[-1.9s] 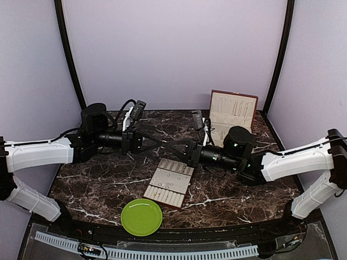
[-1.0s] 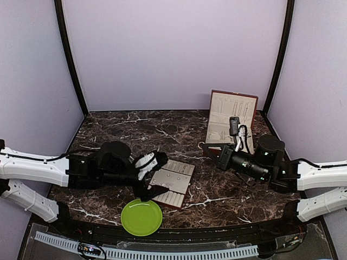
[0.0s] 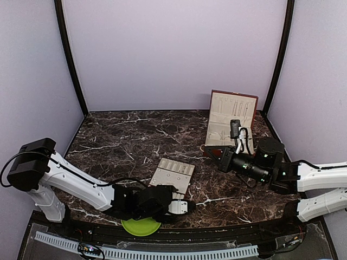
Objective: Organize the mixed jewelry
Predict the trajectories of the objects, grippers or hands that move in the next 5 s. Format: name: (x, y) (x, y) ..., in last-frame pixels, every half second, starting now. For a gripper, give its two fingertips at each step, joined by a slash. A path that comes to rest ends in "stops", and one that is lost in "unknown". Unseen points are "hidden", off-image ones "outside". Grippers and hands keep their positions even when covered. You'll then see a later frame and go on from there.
beige jewelry tray: (169, 183) (171, 179) (170, 174) stops
gold ring: (203, 148) (202, 149) (204, 150) (207, 151) (185, 169) (175, 183) hidden hidden hidden hidden hidden
robot's left gripper: (177, 189)/(178, 211) (183, 182)/(186, 203) (186, 169)/(193, 189) (179, 153)/(190, 176) (140, 128)/(154, 139) (117, 118)/(134, 126) (108, 114)/(126, 123) stops
robot's right gripper: (206, 148)/(206, 148) (205, 149)/(205, 149) (207, 150)/(207, 150) (211, 150)/(211, 150) (187, 169)/(187, 168) (176, 184)/(177, 184) (172, 188)/(173, 188) (174, 186)/(174, 186) (174, 187)/(174, 187) (173, 188)/(173, 188) (171, 186)/(174, 185)

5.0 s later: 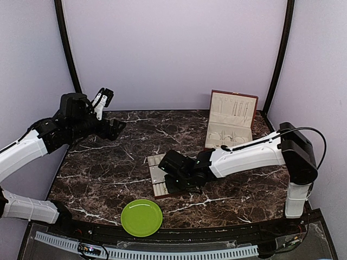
robot's left gripper: (106, 114)/(125, 124) (106, 114)/(125, 124) (106, 114)/(125, 124) (106, 114)/(125, 124) (106, 115)/(125, 124) (105, 118)/(125, 126) (103, 138)/(123, 142) (106, 174)/(117, 175) (111, 193)/(120, 192) (117, 194)/(120, 194) (118, 195)/(119, 195)
robot's right gripper: (171, 185)/(174, 185) (173, 184)/(173, 184) (172, 184)/(172, 184) (171, 185)/(172, 185) (171, 184)/(171, 184) (175, 169)/(183, 167) (205, 158)/(221, 156) (212, 158)/(226, 157) (211, 159)/(225, 158) (212, 161)/(225, 161) (212, 161)/(225, 161)

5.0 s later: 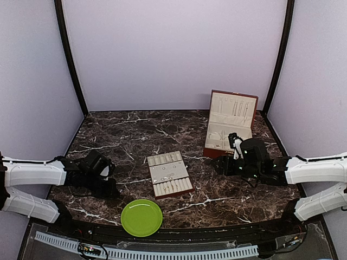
small stud earring: (120, 195) (121, 191) (128, 180) (147, 154) (157, 158) (166, 162) (175, 166) (175, 172) (175, 175) stops
robot's left gripper: (118, 195)/(119, 195) (119, 195)/(119, 195) (122, 176)/(122, 176) (146, 154)/(146, 154) (168, 157)/(168, 157) (169, 164)/(169, 164) (173, 165)/(173, 165) (173, 172)/(173, 172) (174, 174)/(174, 174) (175, 176)/(175, 176) (175, 177)/(175, 177)
robot's right gripper: (212, 161)/(225, 161) (212, 161)/(226, 161) (217, 155)/(230, 156) (213, 159)/(223, 157) (199, 165)/(207, 163) (181, 166)/(189, 167) (180, 170)/(186, 168) (181, 175)/(185, 169) (178, 177)/(181, 170) (175, 180)/(177, 175) (174, 178)/(176, 174)

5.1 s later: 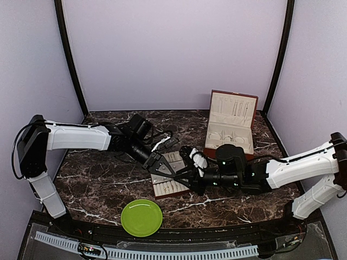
robot's left gripper: (175, 177)/(175, 177) (175, 177)/(175, 177) (175, 177)/(175, 177) (175, 177)/(175, 177) (174, 178)/(174, 178) (174, 175)/(175, 177) (161, 150)/(166, 154) (144, 134)/(152, 137) stops
robot's right gripper: (174, 179)/(176, 174) (177, 178)/(180, 173) (177, 181)/(179, 176) (176, 180)/(178, 177) (176, 180)/(177, 179) (178, 178)/(178, 177) (181, 175)/(181, 175) (178, 177)/(178, 177) stops

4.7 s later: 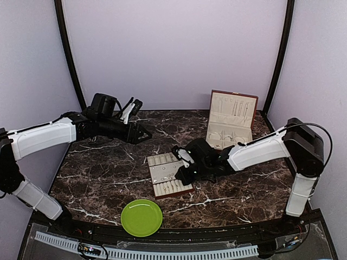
robot's left gripper: (143, 134)/(151, 136) (143, 134)/(151, 136) (137, 130)/(146, 133) (118, 152)/(126, 153) (116, 182)/(121, 183) (116, 187)/(121, 188) (119, 189)/(123, 190) (120, 190)/(123, 191) (122, 189)/(123, 189) (126, 178)/(128, 178) (142, 165)/(143, 166)
robot's right gripper: (177, 176)/(177, 176) (177, 176)/(177, 176) (178, 170)/(183, 168) (196, 156)/(204, 153) (210, 160)/(217, 158) stops

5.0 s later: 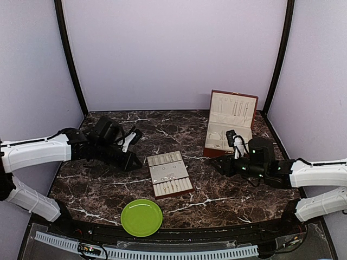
robot's left gripper: (141, 166)/(142, 166) (156, 166)/(156, 166) (161, 174)/(162, 174) (164, 180)/(164, 181) (165, 183)/(165, 184) (165, 184)/(165, 185) (165, 184)/(165, 185) (168, 169)/(167, 169) (165, 158)/(165, 158) stops
robot's right gripper: (210, 161)/(217, 159) (204, 161)/(210, 158) (182, 176)/(186, 170) (172, 186)/(176, 177) (170, 189)/(172, 182) (167, 187)/(168, 183) (167, 187)/(168, 184) (173, 176)/(177, 170) (170, 165)/(172, 162) (167, 161)/(169, 158) (168, 161)/(169, 158)

